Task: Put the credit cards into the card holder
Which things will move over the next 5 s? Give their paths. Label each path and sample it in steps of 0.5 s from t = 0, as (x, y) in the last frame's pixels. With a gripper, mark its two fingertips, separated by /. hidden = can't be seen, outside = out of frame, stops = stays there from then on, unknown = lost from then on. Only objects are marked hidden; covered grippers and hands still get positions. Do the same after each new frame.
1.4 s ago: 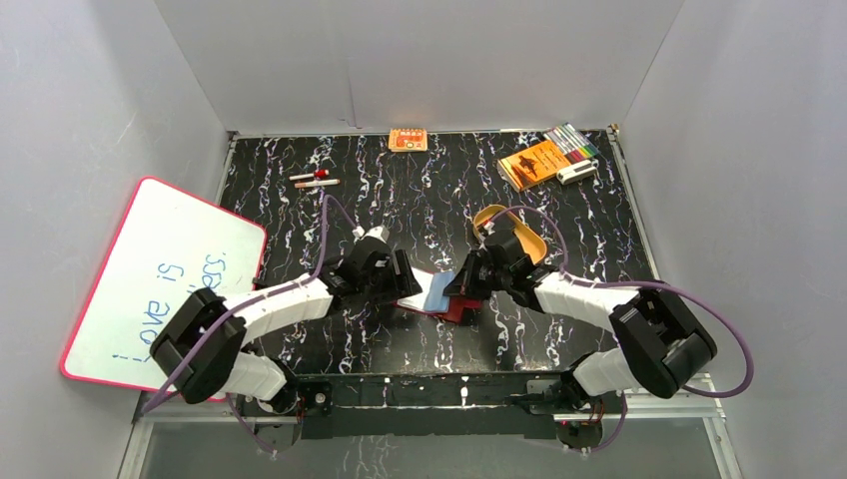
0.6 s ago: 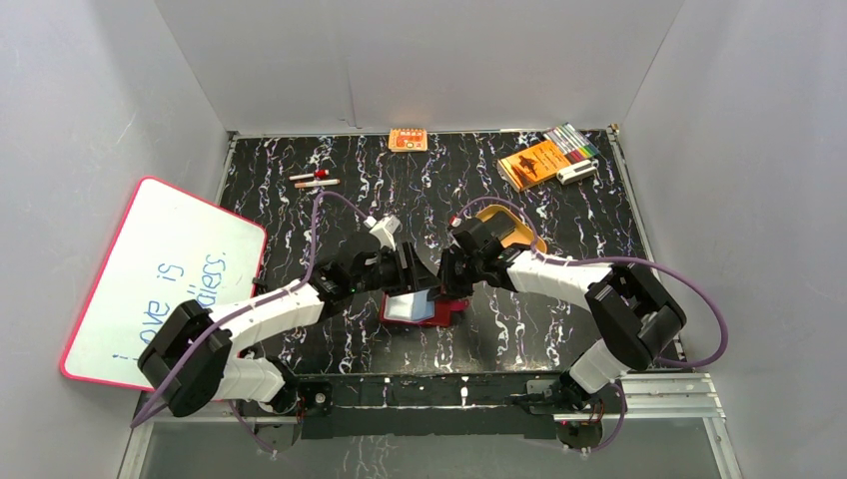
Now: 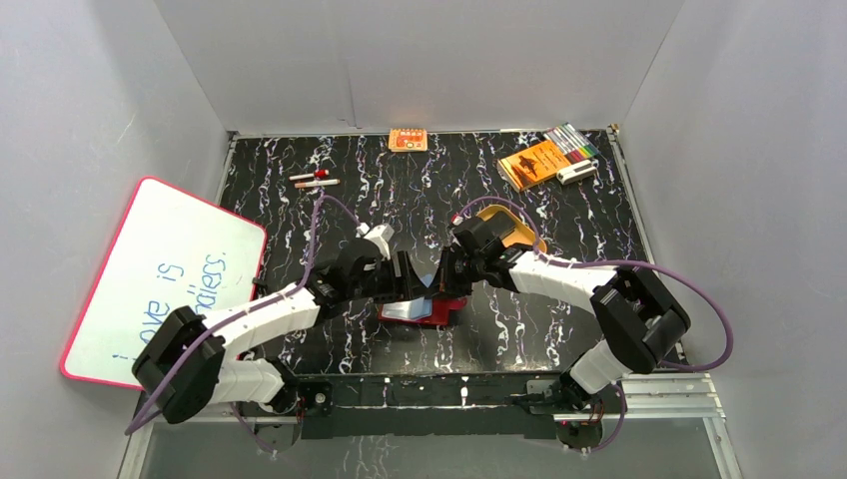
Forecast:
robot's left gripper: (406, 293)/(427, 291) (405, 297)/(427, 298) (412, 295)/(424, 297) (400, 296)/(420, 297) (382, 294)/(404, 294) (414, 298)/(422, 298) (407, 304)/(412, 303) (405, 305)/(410, 304) (404, 306)/(410, 305) (394, 291)/(416, 286) (368, 293)/(400, 281)
robot's right gripper: (426, 296)/(426, 296) (426, 295)/(426, 295) (428, 294)/(428, 294) (430, 295)/(430, 295) (439, 302)/(439, 302) (442, 304)/(442, 304) (446, 306)/(454, 307) (430, 289)/(439, 290) (438, 302)/(448, 304) (478, 225)/(501, 236) (507, 217)/(522, 236)

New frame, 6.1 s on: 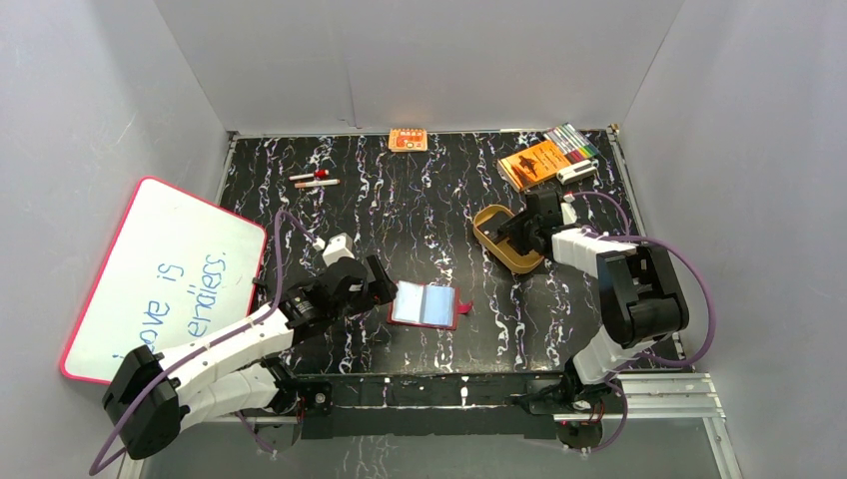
black credit card: (498, 228) (498, 228) (498, 228) (498, 228) (498, 227) (499, 226) (499, 224) (498, 213) (463, 278) (442, 300) (435, 303)
robot's left gripper: (361, 297)/(394, 286) (363, 297)/(395, 286) (363, 298)/(395, 287) (363, 298)/(395, 287) (363, 298)/(395, 287) (363, 299)/(396, 288) (362, 299)/(395, 288) (356, 291)/(389, 280) (363, 304)/(394, 297) (370, 304)/(394, 298) (376, 308)/(390, 303)
robot's right gripper: (503, 228)/(510, 240) (507, 231)/(513, 241) (505, 228)/(514, 242) (505, 231)/(511, 240) (509, 235)/(512, 238) (511, 232)/(512, 232) (515, 228)/(515, 228) (512, 203)/(512, 203) (462, 285)/(462, 285) (447, 293)/(447, 293) (440, 300)/(440, 300)

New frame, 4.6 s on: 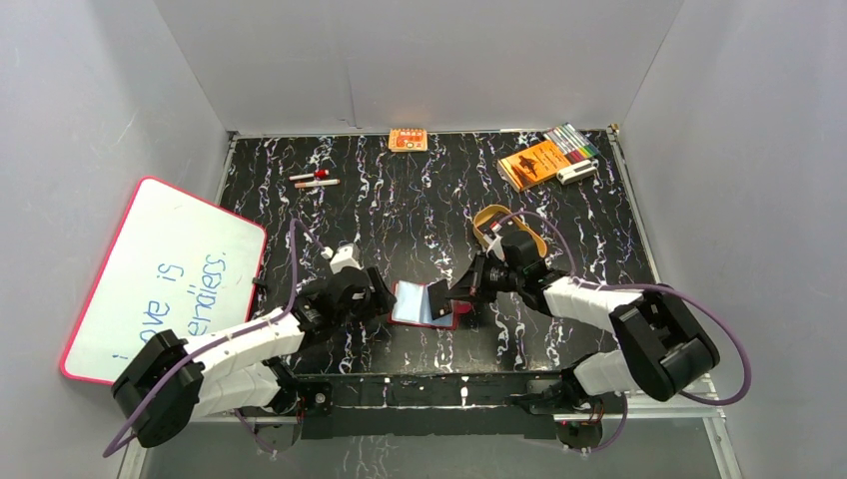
black credit card: (439, 299) (433, 304) (429, 303) (426, 302) (422, 302) (421, 302) (420, 302) (420, 302) (408, 303) stops
robot's right gripper: (446, 294)/(446, 294) (439, 299)/(439, 299) (436, 299)/(436, 299) (434, 297)/(434, 297) (429, 298)/(429, 298) (422, 298)/(424, 299) (416, 296)/(425, 300) (410, 297)/(418, 300) (401, 299)/(410, 302) (400, 297)/(418, 301) (408, 289)/(427, 292)

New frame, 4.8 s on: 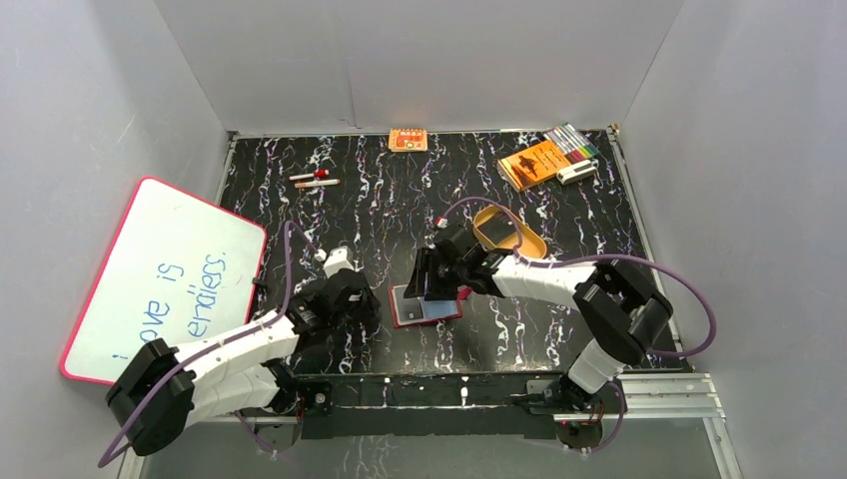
robot's left gripper: (368, 305)/(378, 302) (378, 295)/(392, 292) (381, 294)/(397, 290) (375, 299)/(393, 294) stops
robot's right gripper: (406, 294)/(425, 297) (442, 268)/(460, 269) (504, 234)/(519, 247) (506, 232)/(518, 247) (504, 228)/(512, 240) (502, 228)/(508, 236) (499, 223)/(507, 234) (500, 225)/(509, 237) (501, 224)/(508, 233) (501, 227)/(509, 237) (505, 230)/(509, 236)

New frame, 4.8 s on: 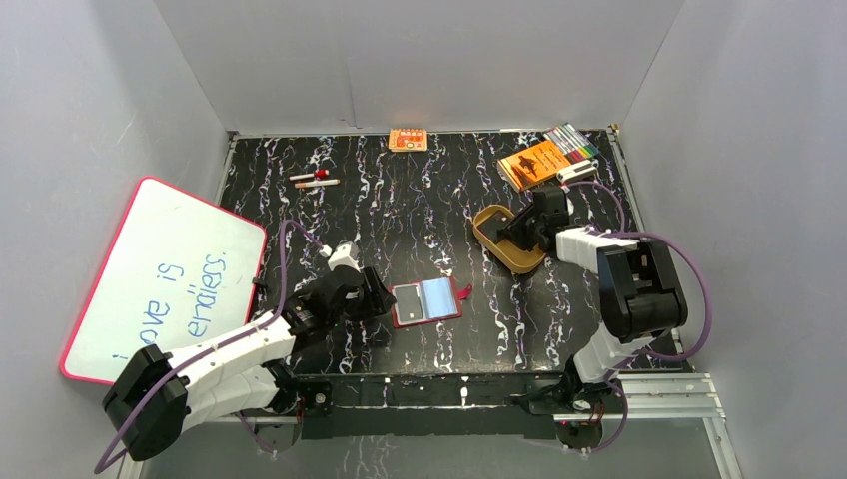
black credit card: (498, 228) (498, 228) (498, 227) (498, 226) (498, 225) (498, 219) (496, 207) (488, 221) (468, 281) (464, 300) (461, 305)
robot's left gripper: (375, 303)/(393, 298) (375, 304)/(394, 299) (377, 303)/(395, 298) (377, 303)/(395, 298) (377, 303)/(395, 298) (375, 303)/(393, 298) (372, 299)/(390, 294) (370, 279)/(388, 273) (372, 295)/(391, 291) (382, 307)/(401, 303) (382, 307)/(401, 303)
robot's right gripper: (502, 229)/(508, 236) (506, 232)/(509, 235) (509, 231)/(510, 233) (510, 229)/(510, 229) (512, 225)/(512, 225) (516, 212)/(516, 212) (513, 205)/(513, 205) (497, 201)/(497, 201) (472, 269)/(472, 269) (471, 293)/(471, 293) (468, 295)/(468, 295)

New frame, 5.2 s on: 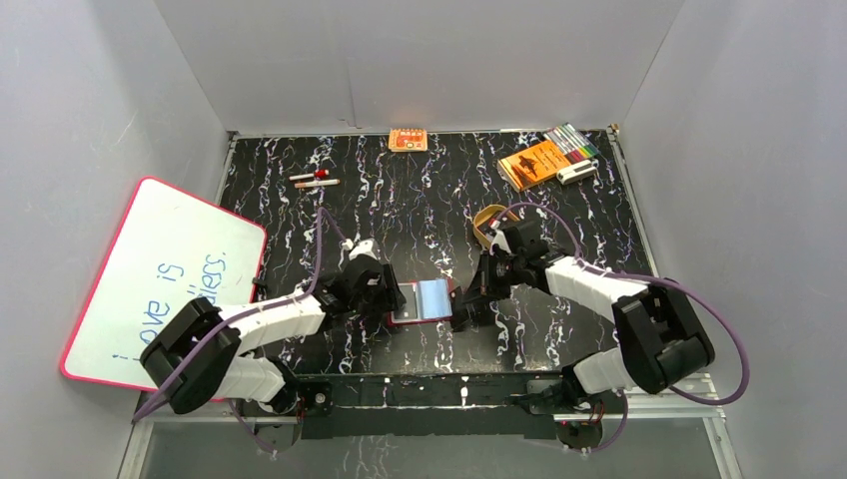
black credit card: (459, 308) (457, 303) (455, 297) (455, 300) (455, 304) (452, 304) (449, 303) stops
robot's left gripper: (385, 302)/(403, 299) (379, 295)/(398, 292) (390, 298)/(408, 295) (390, 301)/(407, 298) (389, 302)/(406, 298) (390, 302)/(407, 298) (397, 288)/(417, 284) (411, 297)/(430, 294) (414, 294)/(434, 291) (418, 293)/(426, 292) (407, 286)/(426, 284)
robot's right gripper: (463, 299)/(463, 299) (467, 285)/(467, 285) (460, 289)/(460, 289) (464, 292)/(464, 292) (462, 296)/(462, 296) (455, 296)/(455, 296) (452, 295)/(452, 295) (447, 294)/(447, 294) (444, 296)/(444, 296) (445, 296)/(445, 296) (454, 290)/(454, 290)

